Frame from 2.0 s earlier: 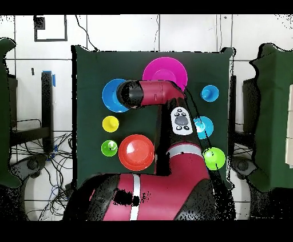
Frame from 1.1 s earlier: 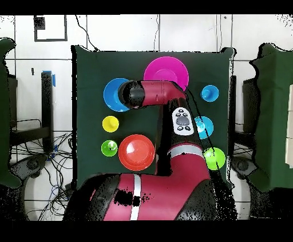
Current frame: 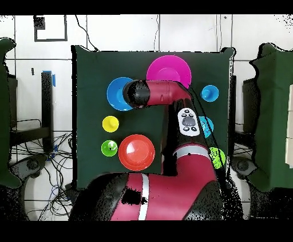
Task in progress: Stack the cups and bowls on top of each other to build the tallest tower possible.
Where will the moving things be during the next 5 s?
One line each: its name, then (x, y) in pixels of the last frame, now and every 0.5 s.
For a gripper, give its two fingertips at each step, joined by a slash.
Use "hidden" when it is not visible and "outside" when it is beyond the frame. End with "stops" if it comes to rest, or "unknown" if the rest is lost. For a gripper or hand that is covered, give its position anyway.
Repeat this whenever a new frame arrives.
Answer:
large magenta bowl: (169, 77) (176, 73) stops
gripper: (140, 90)/(149, 90) (148, 85)/(157, 86) (157, 79)/(166, 81) (154, 77)/(163, 77) (149, 75)/(159, 76) (142, 82)/(151, 84) (134, 82)/(144, 83) (131, 80)/(140, 81) (132, 69)/(141, 71) (131, 75)/(141, 76) (127, 84)/(136, 85)

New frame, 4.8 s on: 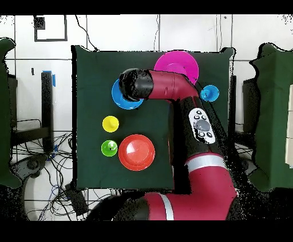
gripper: (126, 85)/(136, 86) (124, 91)/(134, 92) (126, 97)/(136, 98) (126, 96)/(136, 98) (118, 94)/(128, 95) (114, 92)/(124, 93) (118, 95)/(127, 96) (127, 102)/(137, 102) (133, 107)/(143, 107) (137, 109)/(147, 109) (146, 114)/(156, 114)

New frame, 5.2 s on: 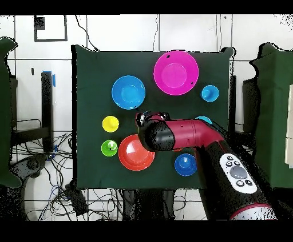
gripper: (145, 113)/(155, 113) (144, 120)/(153, 119) (137, 124)/(146, 122) (140, 129)/(149, 127) (138, 133)/(147, 131) (135, 132)/(144, 130) (140, 134)/(149, 132) (151, 136)/(161, 135) (161, 137)/(170, 136) (163, 137)/(172, 136) (163, 139)/(172, 138)

